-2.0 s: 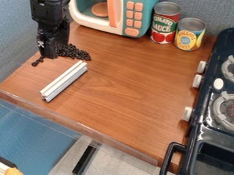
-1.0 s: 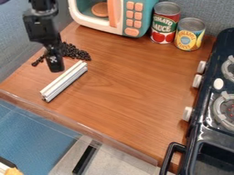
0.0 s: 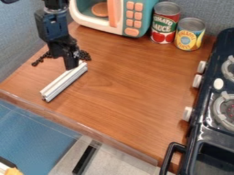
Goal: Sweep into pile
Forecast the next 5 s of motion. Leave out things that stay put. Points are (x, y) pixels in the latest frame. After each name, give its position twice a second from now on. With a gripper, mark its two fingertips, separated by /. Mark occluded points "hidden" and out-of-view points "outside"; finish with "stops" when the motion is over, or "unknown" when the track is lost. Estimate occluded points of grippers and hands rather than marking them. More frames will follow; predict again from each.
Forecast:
silver aluminum bar: (64, 81) (64, 81) (64, 81) (64, 81) (64, 74) (63, 53) (51, 44) (38, 44) (34, 45) (34, 45) (36, 46)
black robot gripper: (72, 68)/(57, 57) (71, 82)/(57, 69) (74, 86)/(60, 73) (74, 85)/(62, 76) (70, 76)/(62, 69) (68, 55)/(60, 48) (56, 46)/(48, 39) (44, 46)/(35, 39) (40, 47)/(31, 40) (40, 46)/(31, 40) (42, 47)/(33, 42)

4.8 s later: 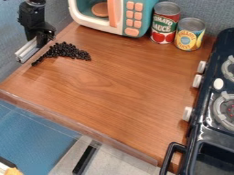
silver aluminum bar: (36, 45) (37, 47) (39, 48) (40, 50) (42, 51) (46, 52) (47, 52) (48, 52) (58, 53) (69, 55) (85, 58)
dark coffee beans: (64, 53) (64, 53) (65, 53) (65, 53) (65, 53) (66, 54) (67, 54) (67, 54) (74, 56) (82, 58) (95, 62)
black robot gripper: (41, 47)/(32, 41) (43, 49)/(34, 43) (44, 50)/(35, 44) (45, 52)/(36, 46) (47, 54)/(38, 47) (51, 55)/(42, 49) (52, 56)/(43, 49) (53, 56)/(44, 49) (62, 57)/(53, 50) (73, 58)/(65, 51) (90, 62)/(81, 54)

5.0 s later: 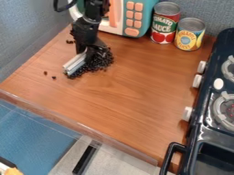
silver aluminum bar: (85, 58) (93, 62) (98, 61) (77, 47) (60, 40) (51, 41) (51, 42) (53, 41) (53, 42) (54, 41) (59, 41)
dark coffee beans: (95, 62) (102, 66) (110, 74) stops
black robot gripper: (90, 62)/(81, 54) (97, 65)/(88, 58) (104, 63)/(94, 56) (83, 49)/(74, 42) (66, 41)/(57, 35) (56, 44)/(47, 37) (55, 44)/(46, 38) (57, 45)/(49, 38) (58, 45)/(50, 38) (58, 44)/(51, 37) (64, 45)/(55, 38)

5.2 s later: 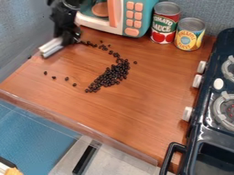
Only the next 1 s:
silver aluminum bar: (61, 42) (78, 44) (94, 47)
black robot gripper: (66, 45)/(58, 38) (83, 47)/(76, 40) (98, 51)/(92, 43)

